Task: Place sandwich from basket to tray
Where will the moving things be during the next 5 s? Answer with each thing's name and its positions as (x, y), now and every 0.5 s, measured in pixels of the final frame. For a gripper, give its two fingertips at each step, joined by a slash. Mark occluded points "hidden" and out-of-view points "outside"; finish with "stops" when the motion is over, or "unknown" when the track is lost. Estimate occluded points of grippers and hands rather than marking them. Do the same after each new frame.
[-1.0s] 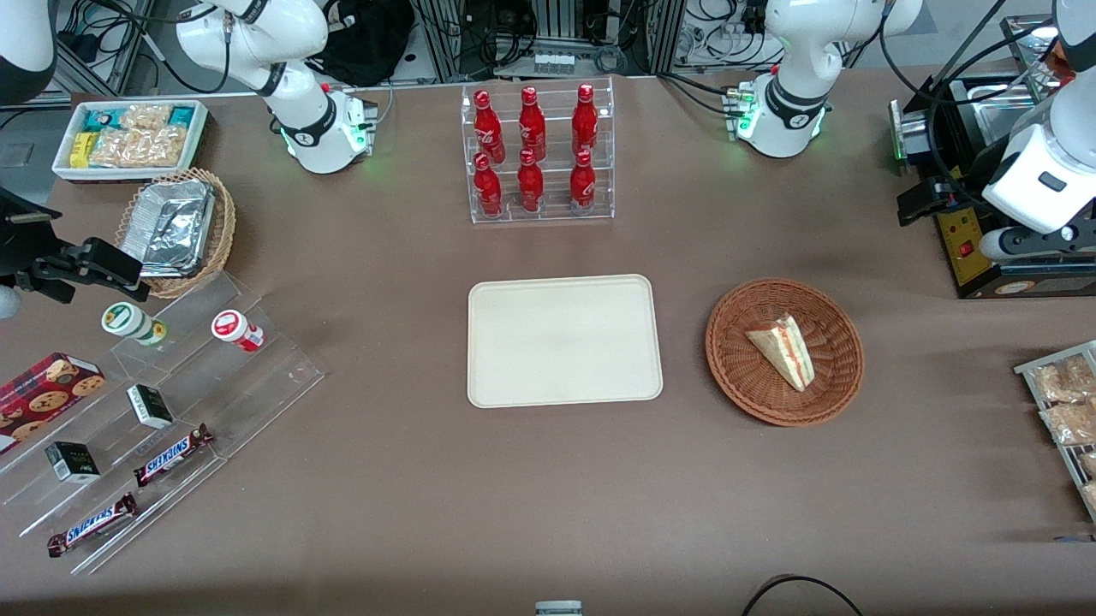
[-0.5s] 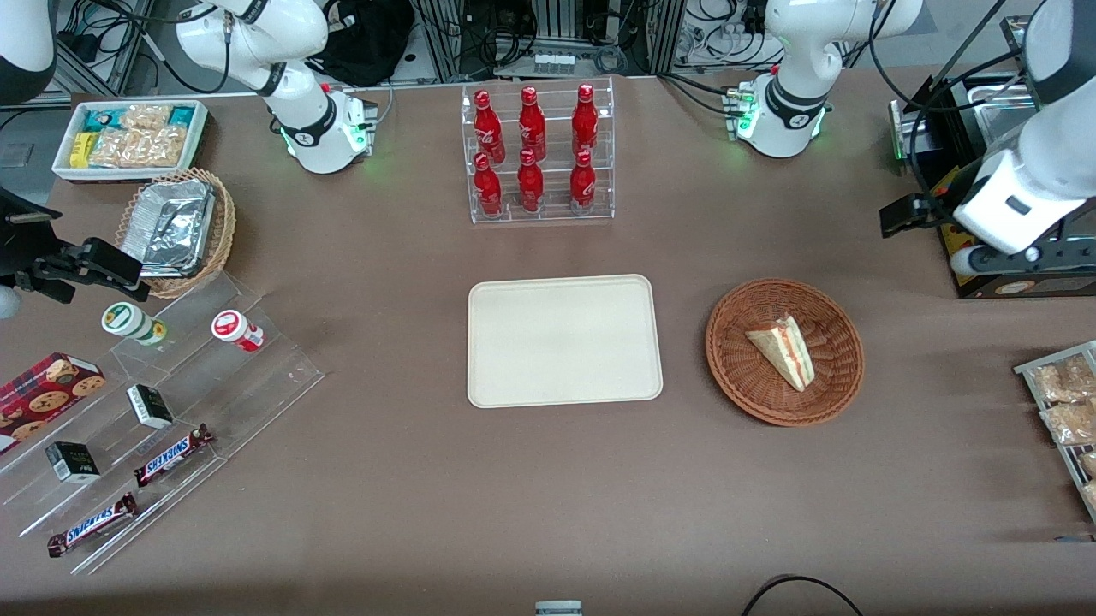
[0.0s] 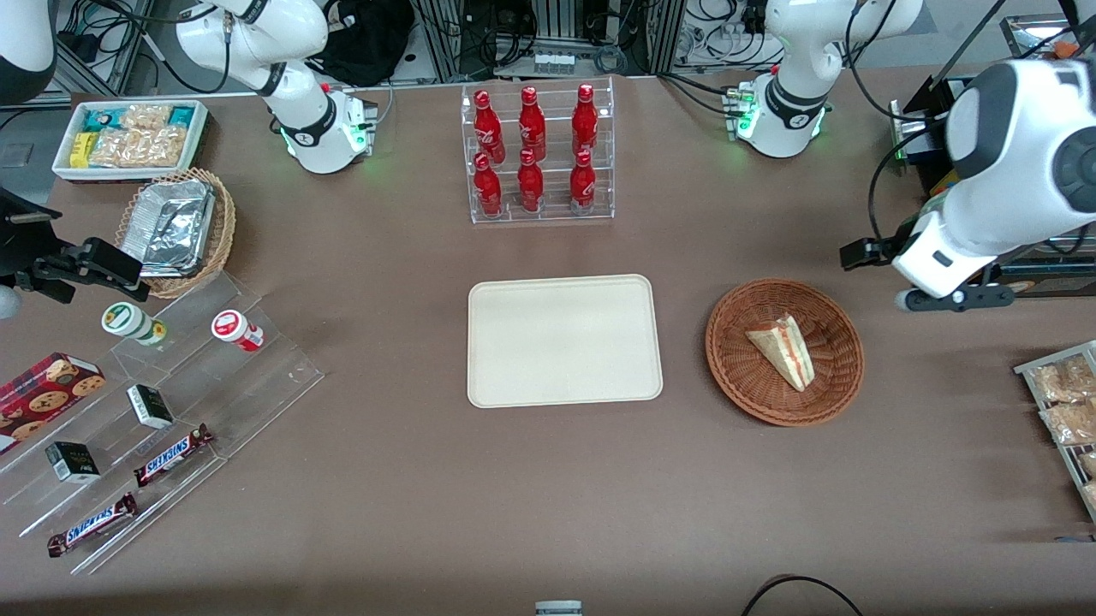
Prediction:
wrapped triangular sandwich: (783, 351) (783, 351) (783, 351) (783, 351) (783, 351) (783, 351) (783, 351) (758, 346) (684, 347) (605, 349) (584, 347)
gripper: (847, 265)/(906, 261) (816, 291)/(869, 288) (792, 312)/(838, 295) (779, 334)/(815, 307) (766, 347)/(795, 316) (763, 346)/(789, 317) (774, 336)/(781, 329) (752, 319)/(757, 315) (670, 316)/(676, 314) (586, 322)/(593, 320) (550, 322)/(556, 320)

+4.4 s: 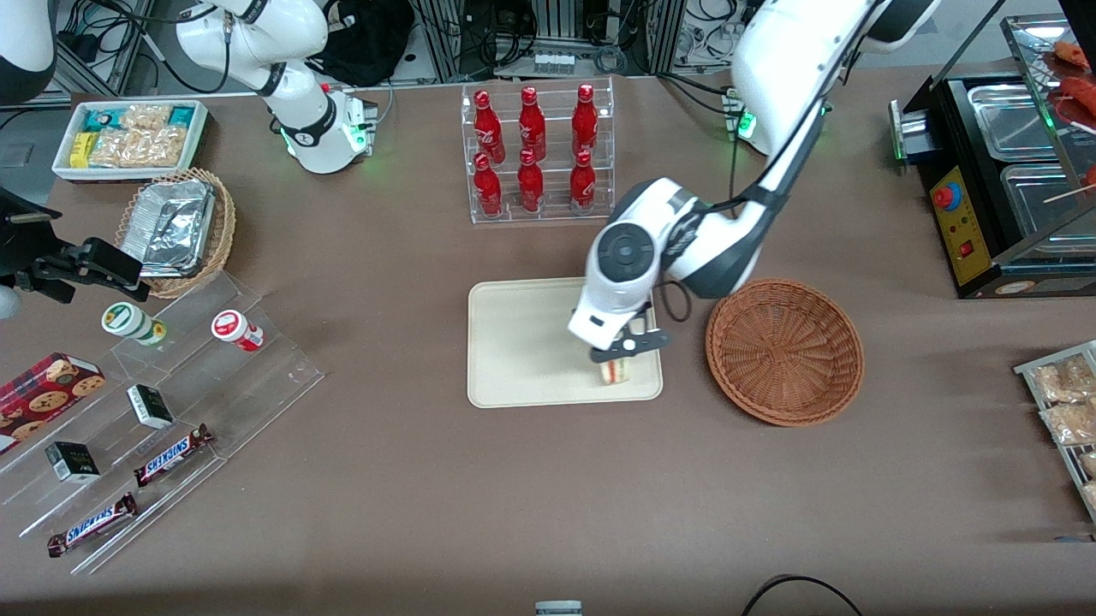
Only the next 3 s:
wrapped triangular sandwich: (611, 349) (590, 348) (568, 346) (555, 346) stops
gripper: (606, 322)/(612, 320) (556, 323)/(562, 321) (548, 322)/(556, 319) (536, 324)/(576, 314) (591, 328)/(641, 313) (679, 335)/(733, 323) (762, 306)/(820, 299)

